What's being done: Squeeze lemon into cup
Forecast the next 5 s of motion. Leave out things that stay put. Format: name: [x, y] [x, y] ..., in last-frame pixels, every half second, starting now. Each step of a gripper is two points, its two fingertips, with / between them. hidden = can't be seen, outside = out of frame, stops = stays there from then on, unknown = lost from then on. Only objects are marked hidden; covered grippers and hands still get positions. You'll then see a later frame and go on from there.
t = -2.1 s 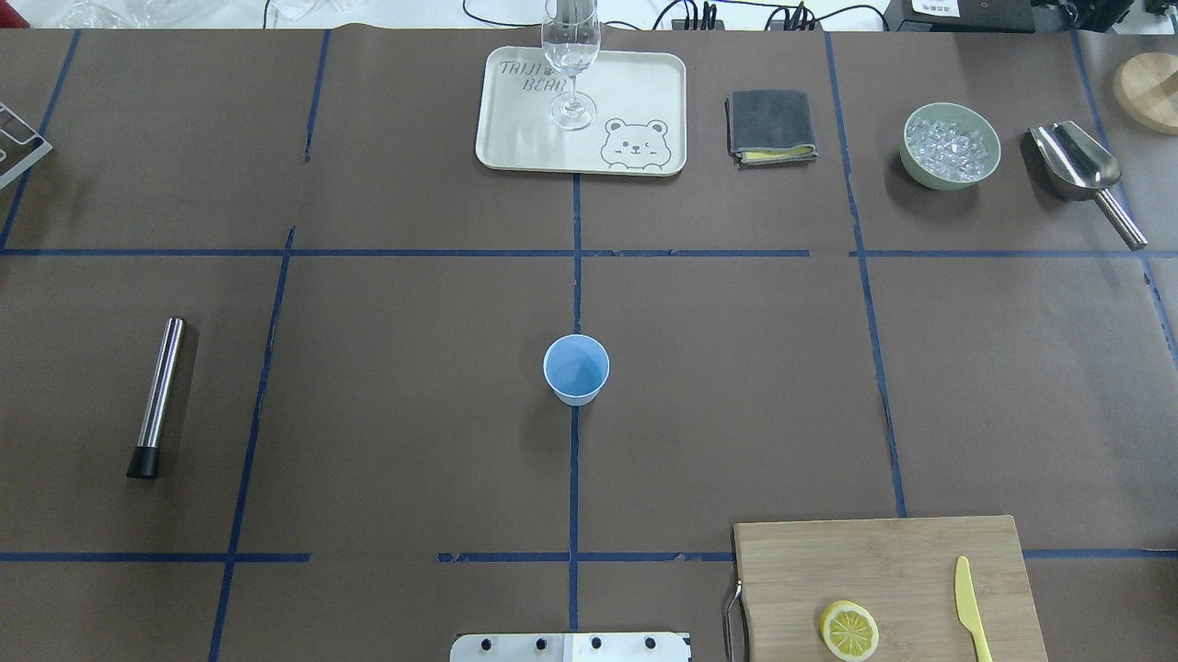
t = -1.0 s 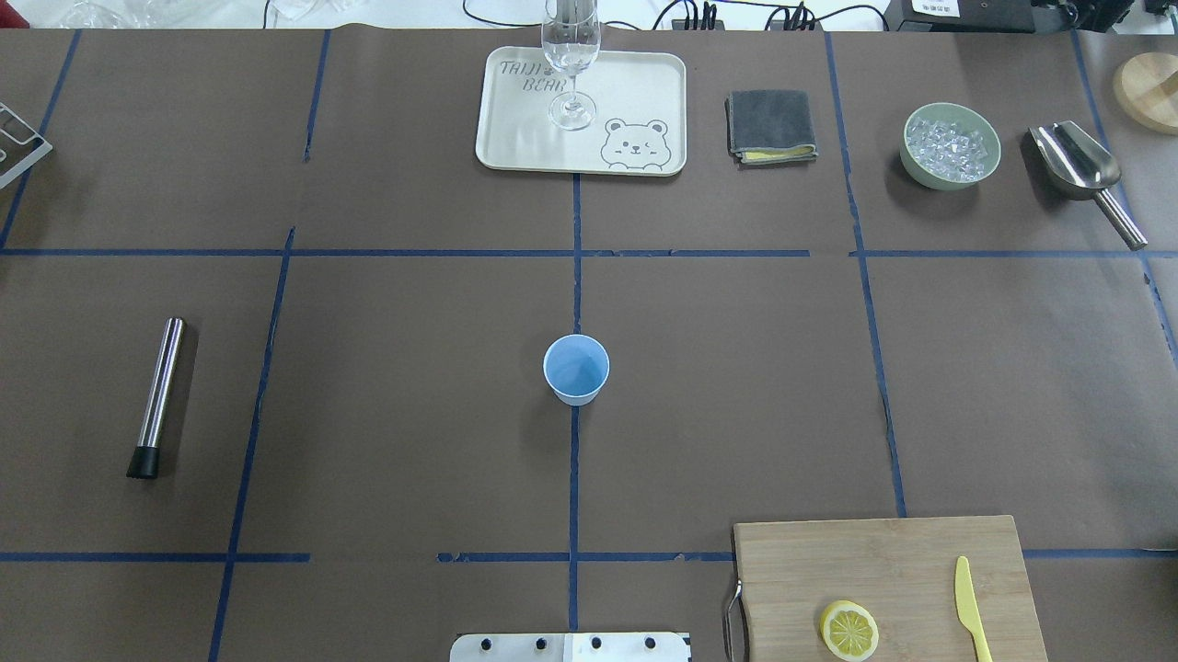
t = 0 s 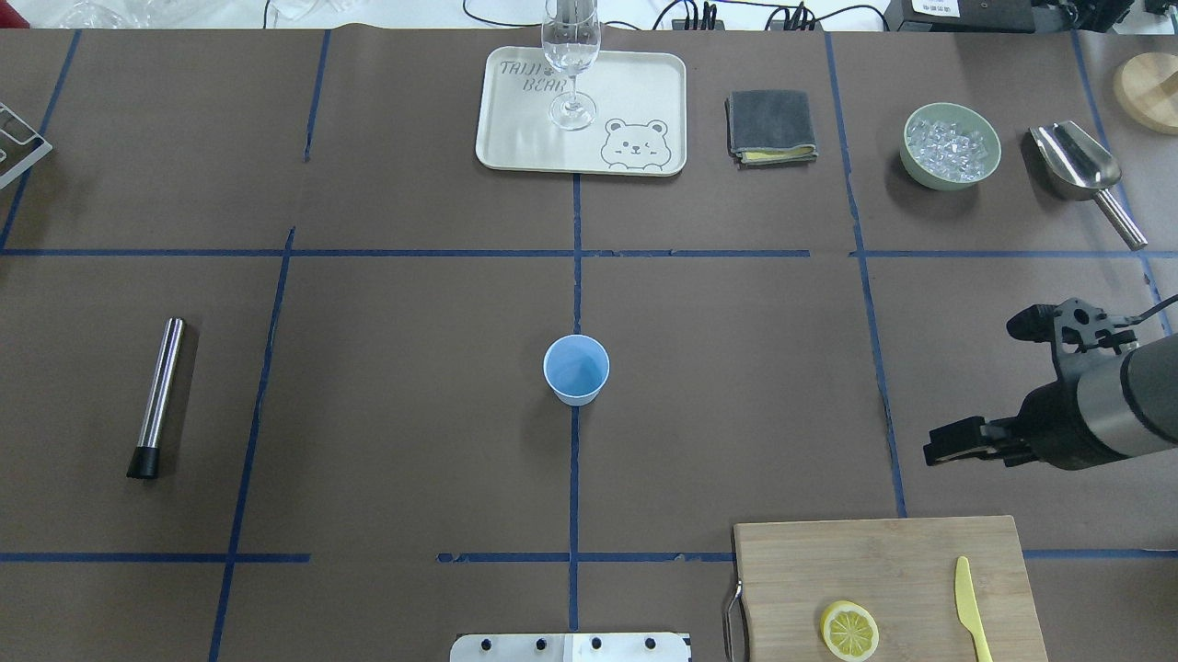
lemon slice: [850, 633] [850, 633] [850, 633] [850, 633] [850, 633] [850, 633] [850, 633] [850, 633] [853, 625] [856, 611] [841, 578]
robot's right gripper: [927, 459]/[999, 460] [830, 561]/[904, 563] [811, 610]/[886, 611] [814, 618]/[889, 619] [815, 625]/[890, 626] [815, 633]/[888, 633] [818, 634]/[883, 633] [821, 632]/[879, 632] [828, 623]/[865, 623] [830, 615]/[867, 617] [823, 585]/[860, 588]

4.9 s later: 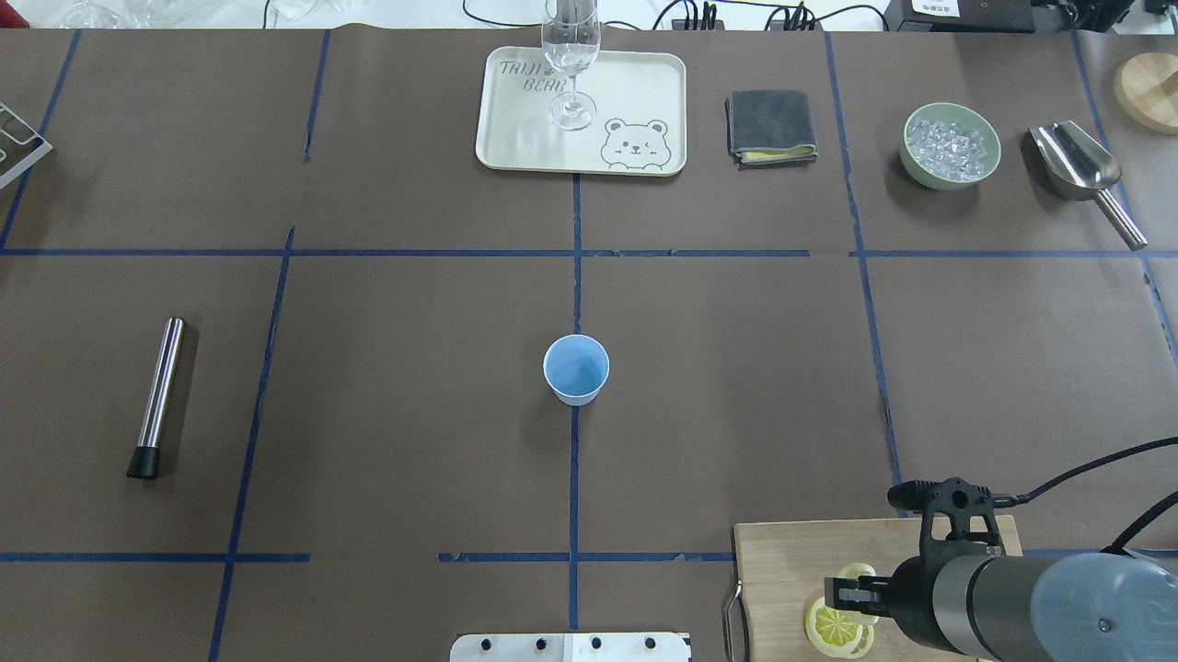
lemon slice: [860, 594] [769, 514] [678, 435] [615, 386] [583, 369] stops
robot's left gripper: outside outside outside outside outside outside outside outside [42, 306]/[109, 316] [100, 340]/[160, 346] [123, 348]/[179, 355]
robot's right gripper: [829, 594]/[866, 596] [773, 542]/[810, 547] [657, 433]/[695, 443] [582, 364]/[622, 378] [561, 354]/[600, 369] [553, 350]/[601, 370] [543, 346]/[612, 374] [636, 365]/[708, 394] [762, 372]/[837, 391] [788, 376]/[862, 392] [789, 377]/[863, 393]

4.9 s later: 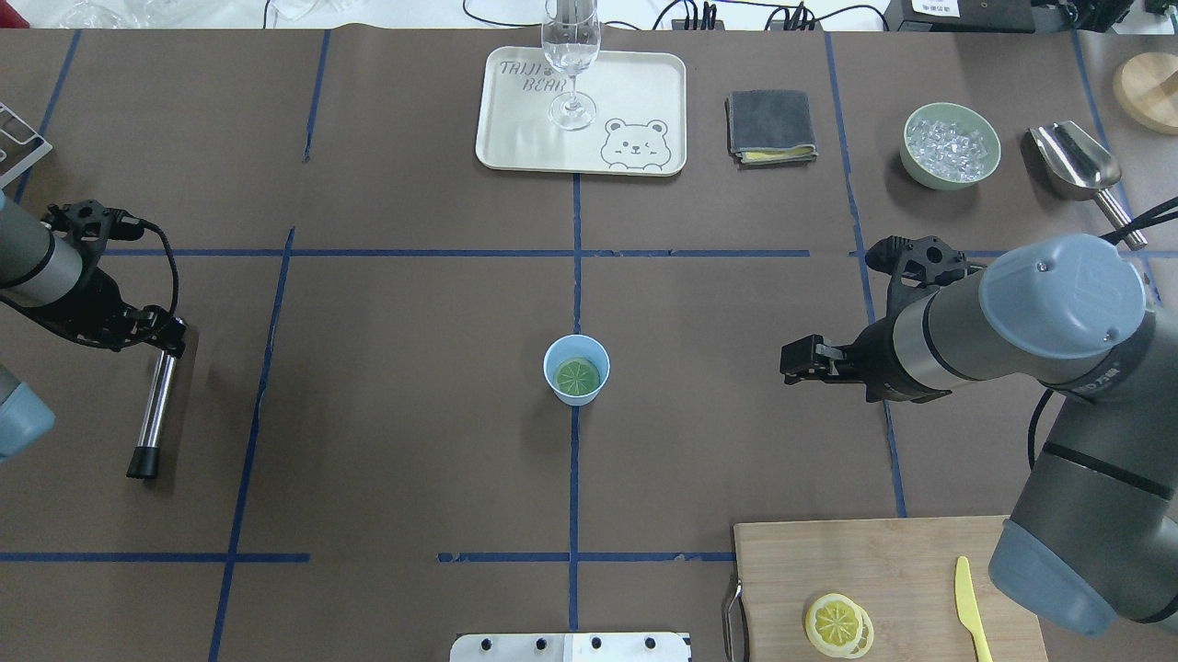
steel muddler with black tip: [158, 399] [158, 399] [158, 399] [154, 399] [157, 384] [182, 351] [218, 325] [429, 248] [523, 257] [550, 277] [569, 298]
robot's left gripper: [120, 347]/[178, 354] [132, 351]/[183, 358] [139, 356]/[189, 364] [152, 359]/[193, 366] [168, 350]/[187, 354] [186, 308]/[206, 314] [295, 250]/[315, 260] [441, 201]/[462, 214] [539, 208]/[562, 222] [563, 229]/[586, 242] [583, 264]/[605, 278]
robot's right gripper: [789, 377]/[863, 393] [789, 378]/[863, 394] [788, 379]/[862, 395] [788, 380]/[862, 396] [786, 381]/[860, 398] [786, 381]/[860, 398] [790, 381]/[864, 398] [802, 371]/[876, 388] [858, 341]/[933, 353] [928, 304]/[1004, 312] [959, 301]/[1035, 307]

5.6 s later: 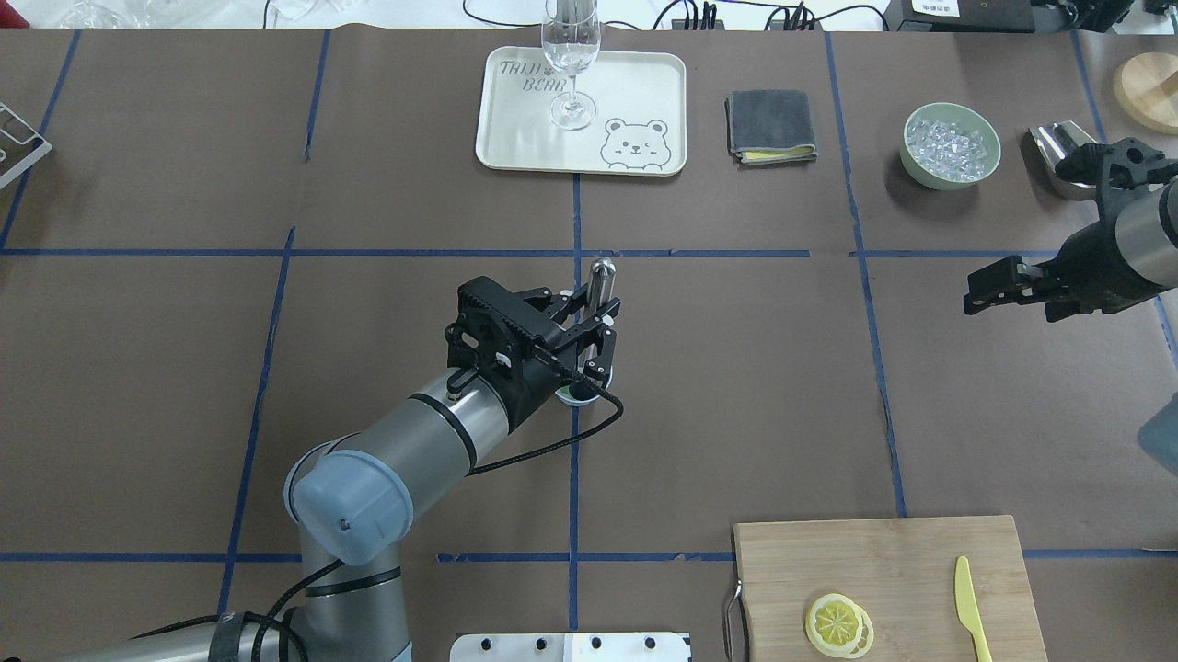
steel muddler with black tip: [591, 324] [591, 330] [600, 319] [583, 246] [508, 211] [364, 260] [200, 325] [166, 353] [146, 370] stops
robot's left gripper: [596, 293]/[617, 306] [594, 298]/[615, 311] [603, 290]/[623, 304] [608, 205]/[630, 223] [484, 174]/[505, 191] [301, 232]/[323, 239] [184, 301]/[206, 303] [158, 328]/[180, 331] [152, 333]/[174, 336] [145, 341]/[167, 343] [130, 336]/[181, 342]
robot's right gripper: [968, 308]/[1044, 314] [967, 308]/[1043, 314] [967, 309]/[1043, 315] [968, 309]/[1043, 316] [973, 313]/[1049, 319] [987, 312]/[1063, 318] [1013, 310]/[1090, 315] [1045, 304]/[1121, 307] stops

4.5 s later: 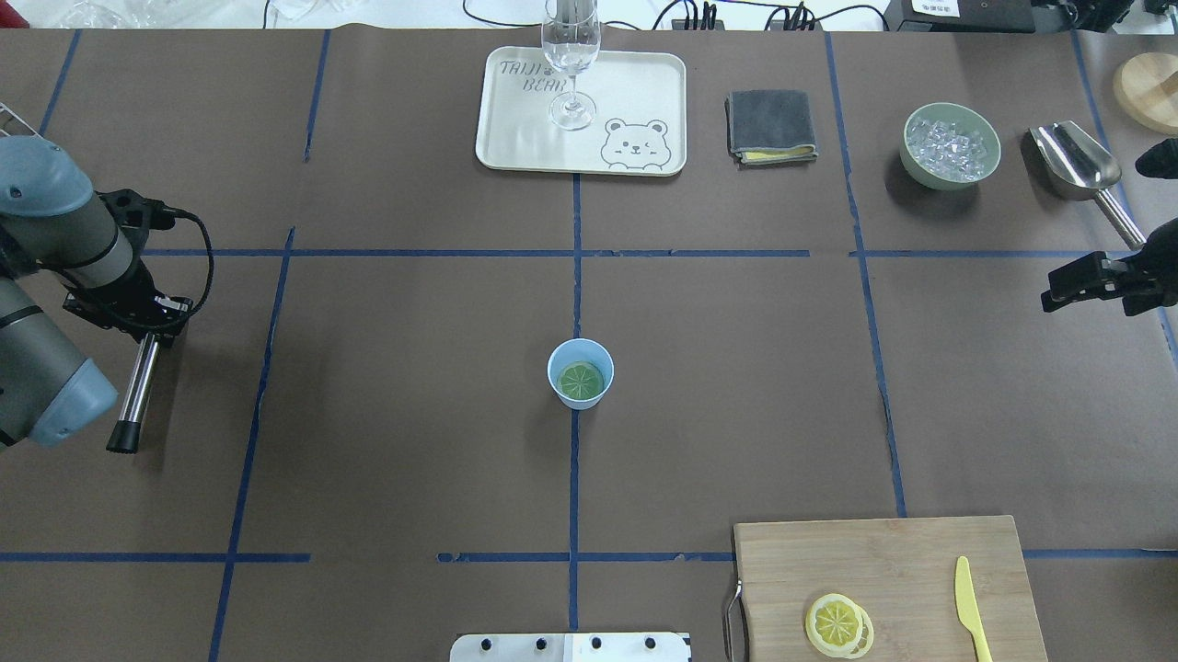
robot's left gripper: [145, 340]/[167, 343] [131, 337]/[180, 342] [67, 257]/[141, 269] outside outside outside outside outside outside outside outside
robot's right gripper: [1046, 305]/[1122, 308] [1046, 305]/[1122, 308] [1070, 296]/[1146, 297] outside outside outside outside outside outside outside outside

